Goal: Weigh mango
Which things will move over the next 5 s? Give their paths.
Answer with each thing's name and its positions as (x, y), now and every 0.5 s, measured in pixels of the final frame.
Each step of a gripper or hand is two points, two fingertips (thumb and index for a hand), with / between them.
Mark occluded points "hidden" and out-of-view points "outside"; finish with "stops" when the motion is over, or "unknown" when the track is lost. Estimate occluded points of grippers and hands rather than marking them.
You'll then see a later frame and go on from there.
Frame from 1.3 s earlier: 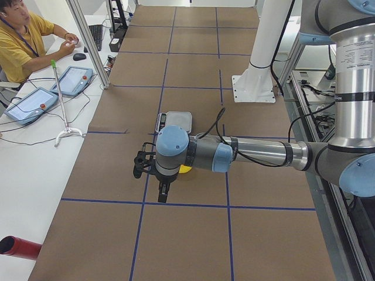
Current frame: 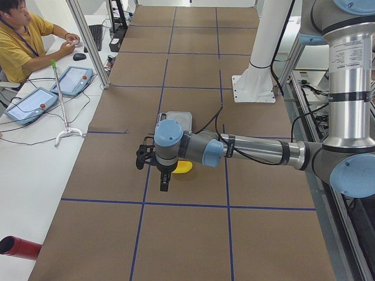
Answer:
yellow mango: (180, 167) (180, 167) (180, 167) (180, 167) (178, 151) (174, 123) (177, 118) (181, 116) stops
black robot gripper: (164, 191)/(166, 177) (168, 185)/(170, 172) (172, 179)/(173, 168) (176, 174)/(176, 164) (173, 158)/(174, 149) (169, 130)/(170, 122) (173, 124)/(173, 116) (176, 126)/(177, 118) (172, 154)/(174, 144) (168, 182)/(170, 169) (165, 202)/(168, 188)

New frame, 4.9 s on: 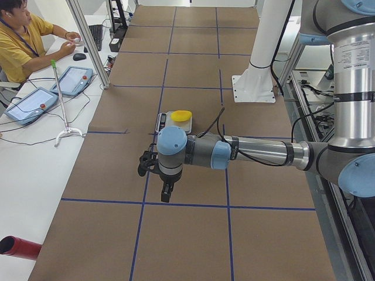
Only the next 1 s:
human hand on the right: (74, 40)/(80, 39) (74, 32)/(79, 31) (74, 25)/(79, 23)

